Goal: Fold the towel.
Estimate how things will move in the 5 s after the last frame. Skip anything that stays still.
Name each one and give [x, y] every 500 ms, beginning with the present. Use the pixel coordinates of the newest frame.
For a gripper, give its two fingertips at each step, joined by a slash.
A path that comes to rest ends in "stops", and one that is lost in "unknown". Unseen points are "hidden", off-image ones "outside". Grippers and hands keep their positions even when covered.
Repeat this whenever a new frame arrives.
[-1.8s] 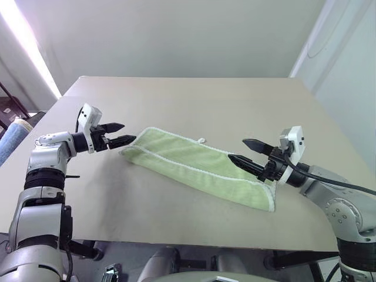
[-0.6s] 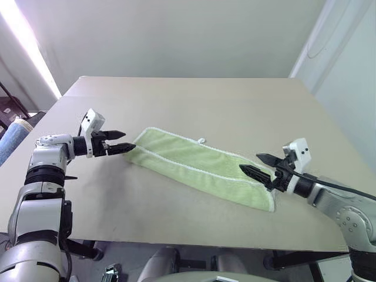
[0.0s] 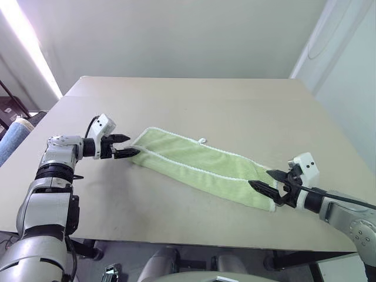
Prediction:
light green towel: [203, 168] [205, 169] [206, 169] [206, 169] [206, 169] [206, 169] [207, 161] [219, 136] [229, 100] [215, 131] [203, 157]
left gripper: [140, 151]/[130, 138] [143, 150]/[133, 137] [149, 152]/[138, 139] [149, 153]/[140, 144] [147, 153]/[139, 146] [146, 153]/[145, 151] [142, 133]/[141, 132] [144, 108]/[143, 107] [152, 74]/[151, 73] [137, 112]/[136, 110] [127, 144]/[126, 143]
right gripper: [248, 181]/[266, 171] [251, 186]/[265, 179] [254, 189]/[267, 182] [256, 191]/[268, 185] [257, 191]/[269, 186] [261, 189]/[266, 187] [269, 163]/[271, 162] [290, 124]/[291, 122] [313, 79]/[314, 77] [294, 121]/[296, 120] [283, 159]/[286, 158]

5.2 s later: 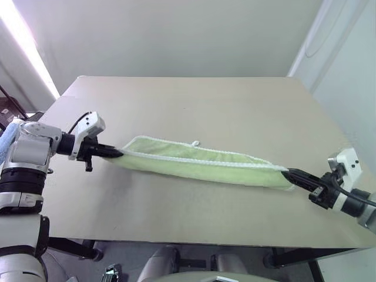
light green towel: [200, 164] [199, 176] [203, 176] [205, 174] [206, 171] stops
left gripper: [124, 155]/[123, 153] [120, 164]/[119, 163] [137, 150]/[136, 149] [146, 146]/[145, 145] [149, 144]/[146, 140] [152, 142]/[140, 130] [156, 127]/[145, 113] [175, 156]/[170, 139] [178, 157]/[173, 140] stops
right gripper: [281, 172]/[283, 170] [282, 192]/[284, 190] [273, 175]/[276, 173] [276, 173]/[278, 172] [273, 170]/[278, 169] [268, 165]/[284, 162] [271, 149]/[278, 160] [260, 181]/[260, 196] [267, 184]/[268, 202] [267, 172]/[269, 194] [273, 167]/[276, 181]

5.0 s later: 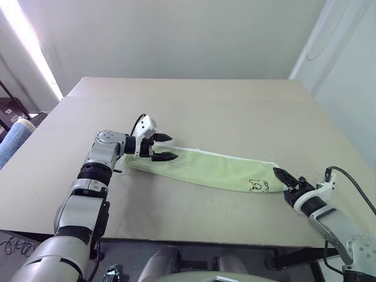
light green towel: [204, 169] [202, 170] [216, 161] [230, 166] [219, 168] [210, 168] [205, 168] stops
left gripper: [179, 156]/[173, 139] [177, 156]/[171, 139] [176, 152]/[168, 136] [174, 151]/[166, 135] [173, 150]/[166, 134] [175, 151]/[167, 135] stops
right gripper: [273, 167]/[276, 181] [266, 174]/[268, 177] [287, 154]/[288, 157] [303, 161]/[305, 164] [262, 150]/[263, 153] [229, 158]/[230, 160] [209, 163]/[210, 165] [202, 156]/[206, 155] [226, 131]/[247, 130] [220, 147]/[241, 142] [214, 163]/[234, 156]

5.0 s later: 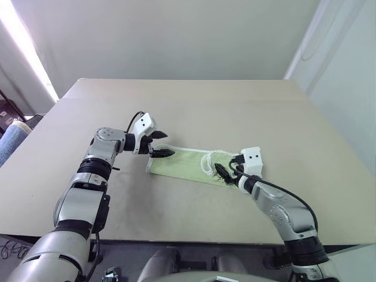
light green towel: [203, 168] [202, 168] [201, 168] [200, 169] [201, 169] [202, 169] [203, 169] [201, 168] [184, 168] [166, 168] [173, 166]
left gripper: [175, 153]/[168, 136] [174, 151]/[166, 135] [163, 149]/[157, 139] [153, 148]/[148, 144] [158, 157]/[153, 155] [165, 158]/[159, 158] [169, 160]/[163, 159] [165, 163]/[163, 163] [145, 163]/[143, 163] [133, 163]/[131, 163] [154, 159]/[152, 159]
right gripper: [214, 163]/[234, 156] [214, 159]/[234, 153] [210, 151]/[230, 147] [207, 143]/[226, 141] [203, 147]/[221, 148] [203, 161]/[221, 152] [210, 162]/[229, 150] [215, 161]/[233, 149] [216, 164]/[235, 152] [215, 167]/[233, 154] [216, 168]/[234, 156]

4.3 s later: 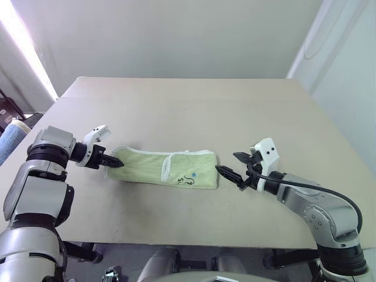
light green towel: [163, 168] [170, 167] [178, 165] [183, 164] [186, 165] [188, 166] [190, 166] [188, 167] stops
left gripper: [124, 164]/[122, 164] [145, 161]/[144, 161] [167, 157]/[165, 157] [184, 155]/[183, 155] [190, 157]/[189, 157] [196, 159]/[194, 159] [203, 160]/[201, 160] [211, 155]/[203, 159] [195, 138]/[187, 141] [175, 147]/[170, 140] [172, 166]/[168, 153]
right gripper: [215, 166]/[233, 153] [216, 168]/[233, 155] [216, 169]/[234, 158] [217, 169]/[236, 159] [218, 169]/[237, 159] [219, 169]/[237, 160] [219, 169]/[238, 160] [215, 176]/[232, 162] [206, 164]/[222, 151] [190, 149]/[208, 138] [185, 162]/[202, 150]

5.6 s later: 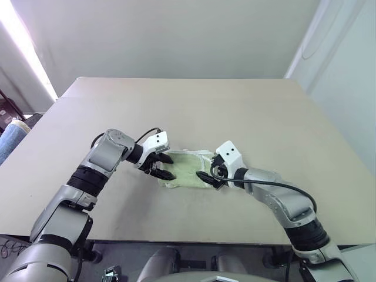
light green towel: [187, 169] [187, 169] [187, 169] [187, 168] [187, 168] [187, 168] [187, 168] [187, 167] [188, 164] [188, 163] [190, 159]
left gripper: [176, 179]/[174, 163] [181, 180]/[178, 164] [180, 177]/[177, 162] [177, 170]/[175, 155] [167, 150]/[163, 136] [157, 155]/[153, 142] [163, 157]/[159, 145] stops
right gripper: [196, 172]/[211, 160] [188, 145]/[206, 132] [187, 168]/[203, 153] [194, 175]/[210, 159] [210, 168]/[226, 154] [199, 179]/[214, 161] [177, 192]/[186, 167] [182, 187]/[189, 163] [184, 180]/[189, 155] [189, 174]/[192, 161] [194, 164]/[196, 161]

